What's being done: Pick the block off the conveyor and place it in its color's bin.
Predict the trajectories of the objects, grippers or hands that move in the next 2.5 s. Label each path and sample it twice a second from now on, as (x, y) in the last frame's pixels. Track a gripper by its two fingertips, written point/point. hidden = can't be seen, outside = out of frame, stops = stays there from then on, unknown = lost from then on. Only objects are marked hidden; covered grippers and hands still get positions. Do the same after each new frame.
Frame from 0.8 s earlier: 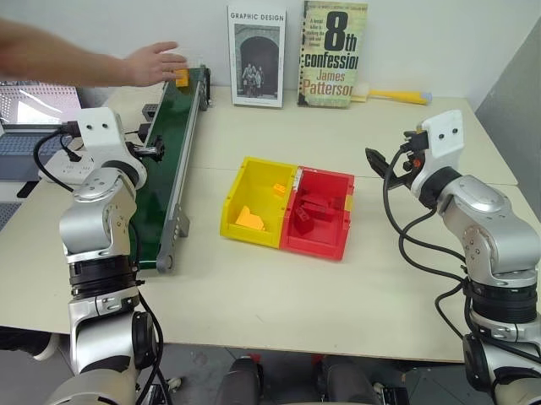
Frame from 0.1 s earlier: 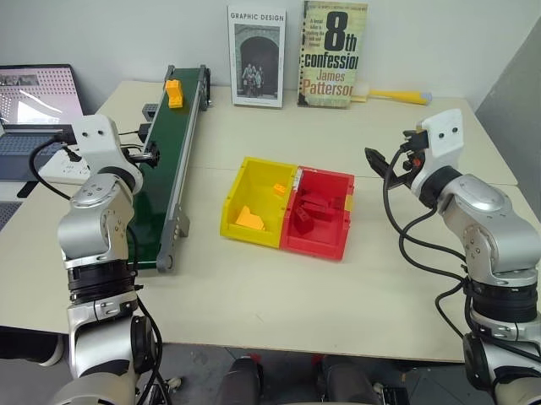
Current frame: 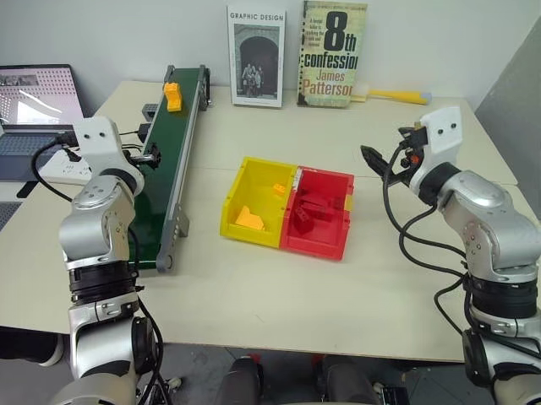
yellow-orange toy block: (172, 97) (168, 115) (161, 137) (154, 159) (167, 167) (193, 166)
left gripper: (108, 167)/(151, 165) (116, 171)/(158, 169) (125, 174)/(160, 171) (133, 177)/(163, 174) (159, 171)/(180, 167) (191, 157)/(209, 153)
right gripper: (361, 147)/(398, 129) (311, 166)/(331, 130) (307, 172)/(326, 133) (303, 177)/(320, 137) (309, 182)/(325, 142) (319, 188)/(335, 149)

